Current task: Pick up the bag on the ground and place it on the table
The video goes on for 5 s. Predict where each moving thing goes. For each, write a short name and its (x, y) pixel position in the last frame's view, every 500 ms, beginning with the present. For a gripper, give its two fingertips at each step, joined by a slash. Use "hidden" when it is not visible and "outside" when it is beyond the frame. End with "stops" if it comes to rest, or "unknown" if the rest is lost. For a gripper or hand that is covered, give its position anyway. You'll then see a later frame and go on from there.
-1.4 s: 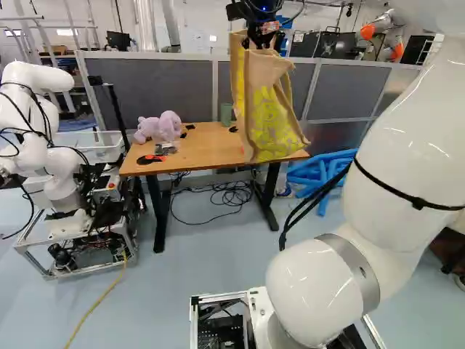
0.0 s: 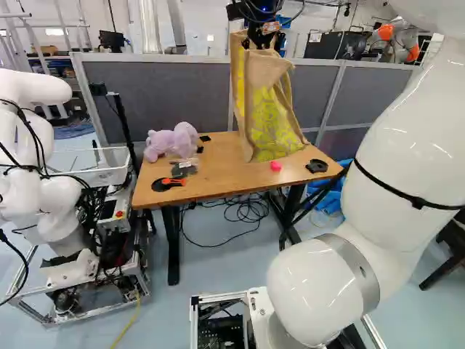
tan and yellow tote bag: (265, 104) (262, 104) (260, 104) (256, 107) (250, 114) (246, 123) (244, 129) (241, 132) (238, 134) (237, 140) (236, 146)
robot's right gripper: (264, 90)/(266, 90) (264, 90)/(265, 90) (260, 90)/(262, 90) (255, 90)/(256, 90) (249, 100)/(250, 100) (245, 110)/(246, 109) (243, 117)/(244, 117) (240, 119)/(241, 118) (237, 122)/(238, 122) (236, 130)/(237, 130) (234, 136)/(235, 136)

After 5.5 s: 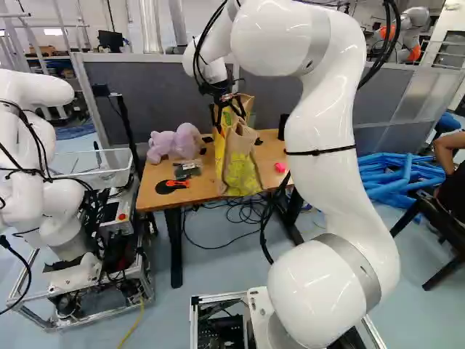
robot's right gripper: (227, 138)/(241, 133) (219, 132)/(248, 122) (219, 123)/(249, 114) (219, 114)/(250, 106) (219, 105)/(251, 97) (219, 95)/(253, 88) (219, 84)/(254, 78) (220, 77)/(255, 71) stops

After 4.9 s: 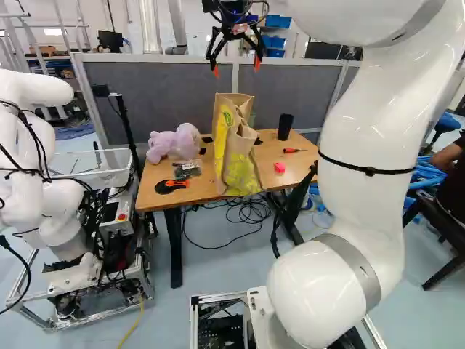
tan and yellow tote bag: (236, 148) (234, 142) (232, 134) (230, 126) (229, 122) (228, 118) stops
robot's right gripper: (220, 77)/(255, 71) (220, 77)/(255, 71) (220, 77)/(255, 71) (220, 77)/(255, 71) (220, 77)/(255, 71) (220, 77)/(255, 71) (219, 77)/(255, 72) (219, 81)/(253, 75) (218, 87)/(251, 83) (217, 95)/(248, 92) (217, 106)/(247, 104)

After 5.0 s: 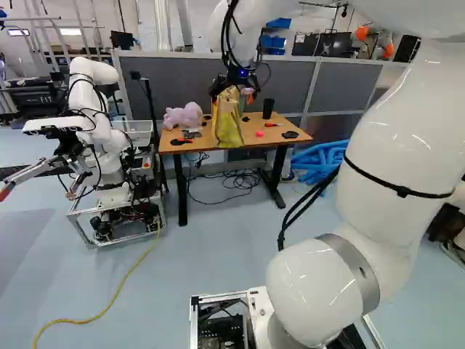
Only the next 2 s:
robot's right gripper: (217, 106)/(247, 104) (219, 118)/(248, 117) (223, 130)/(252, 129) (228, 140)/(258, 139) (234, 148)/(264, 147)

